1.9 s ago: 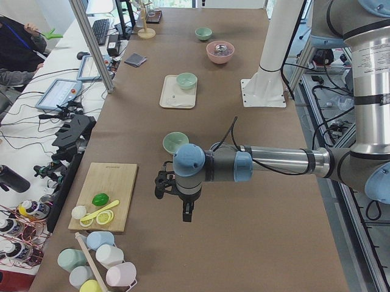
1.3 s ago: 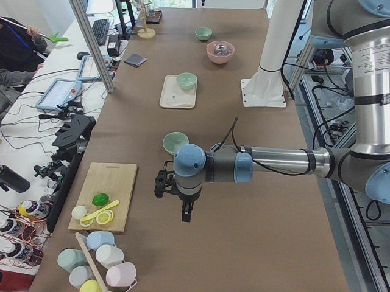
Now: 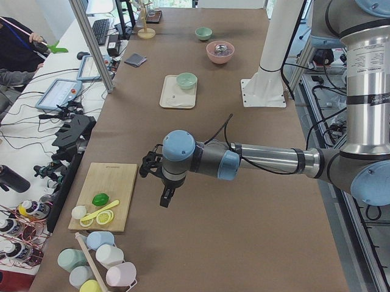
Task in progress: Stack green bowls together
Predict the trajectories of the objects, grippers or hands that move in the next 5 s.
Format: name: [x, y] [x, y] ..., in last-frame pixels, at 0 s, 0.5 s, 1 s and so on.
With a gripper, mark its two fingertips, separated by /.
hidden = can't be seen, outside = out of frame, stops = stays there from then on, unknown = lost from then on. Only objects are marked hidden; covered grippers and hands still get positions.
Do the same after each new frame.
green bowl: hidden hidden [176, 143] [176, 143] [176, 143] [176, 142] [176, 142] [176, 140] [176, 137] [176, 135] [174, 121]
robot's left gripper: [166, 203]/[175, 182] [163, 182]/[173, 163] [163, 160]/[169, 143] [167, 156]/[171, 141] [164, 160]/[169, 147] [167, 156]/[170, 148] [170, 153]/[172, 148] [171, 150]/[171, 147] [171, 149]/[171, 147] [171, 146]/[172, 146] [170, 134]/[170, 134]
robot's right gripper: [196, 6]/[193, 2] [194, 12]/[192, 8] [189, 21]/[189, 17] [188, 25]/[188, 20] stops

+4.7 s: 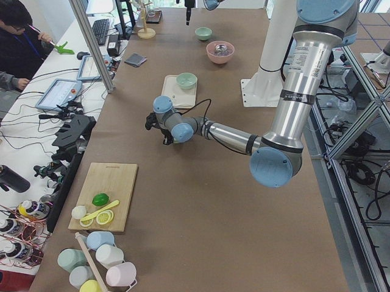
green bowl: [176, 132] [173, 113] [173, 97] [178, 85] [183, 73] [184, 74] [185, 75] [185, 76] stops
robot's left gripper: [172, 143]/[172, 142] [169, 126]/[169, 125] [174, 103]/[174, 102] [183, 83]/[183, 82] [186, 80]/[186, 79] [187, 81]/[187, 81] [187, 84]/[187, 83] stops

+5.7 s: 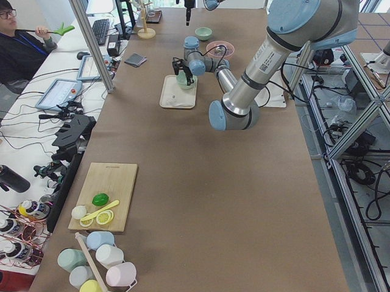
robot's left gripper: [189, 86]/[189, 85] [189, 86]/[189, 85] [188, 86]/[188, 85] [188, 85]/[188, 85] [188, 86]/[188, 85] [189, 87]/[187, 81] [188, 86]/[186, 75] [181, 102]/[181, 89] [169, 140]/[174, 125] [169, 155]/[176, 139] [170, 157]/[176, 140]
robot's right gripper: [187, 26]/[188, 21] [187, 26]/[188, 21] [187, 26]/[188, 21] [187, 26]/[188, 21] [187, 26]/[188, 21] [187, 26]/[187, 21] [187, 26]/[188, 21] [193, 26]/[193, 21] [201, 25]/[201, 20] [204, 27]/[203, 22] [204, 30]/[203, 27]

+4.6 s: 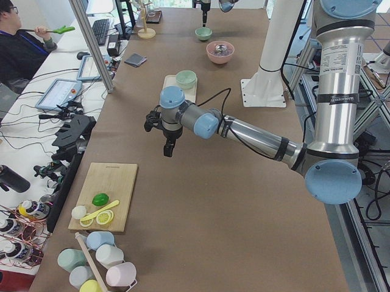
green bowl: [204, 33] [204, 34] [204, 34] [199, 34] [186, 30] [172, 26] [172, 38] [174, 52] [181, 63] [188, 72] [188, 73]
robot's left gripper: [170, 156]/[176, 139] [170, 157]/[176, 140] [170, 157]/[176, 141] [170, 157]/[176, 141] [170, 157]/[176, 141] [162, 175]/[170, 157] [163, 214]/[172, 193] [166, 223]/[174, 200] stops
robot's right gripper: [204, 27]/[204, 22] [204, 31]/[203, 28] [203, 31]/[203, 29] [202, 30]/[202, 30] [186, 25]/[186, 25] [173, 21]/[173, 21] [171, 29]/[172, 29] [176, 45]/[176, 45] [185, 59]/[185, 58] [192, 67]/[192, 67] [192, 68]/[193, 68]

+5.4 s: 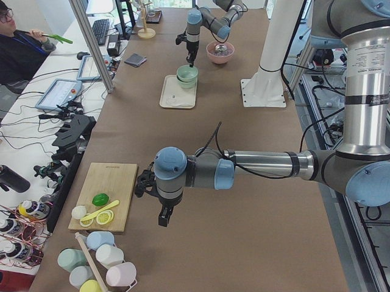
robot's right gripper: [191, 68]/[191, 68] [188, 69]/[189, 69] [188, 71]/[188, 71] [188, 70]/[188, 70] [188, 70]/[188, 69] [188, 70]/[189, 70] [188, 70]/[189, 70] [188, 70]/[189, 70] [185, 70]/[189, 65] [180, 63]/[184, 56] [176, 45]/[177, 39]

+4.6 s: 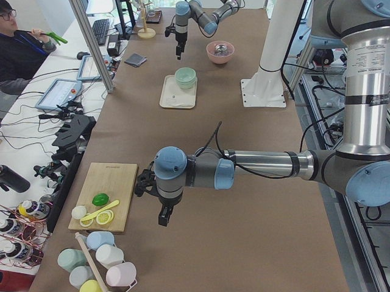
robot's left gripper: [166, 221]/[174, 198] [167, 218]/[173, 195] [168, 213]/[171, 190] [170, 214]/[173, 190] [178, 221]/[182, 198] [175, 221]/[180, 198] [174, 219]/[180, 196] stops
robot's right gripper: [179, 61]/[182, 54] [176, 42]/[177, 36] [183, 25]/[183, 19] [194, 13]/[194, 6] [196, 8]/[196, 2] stops

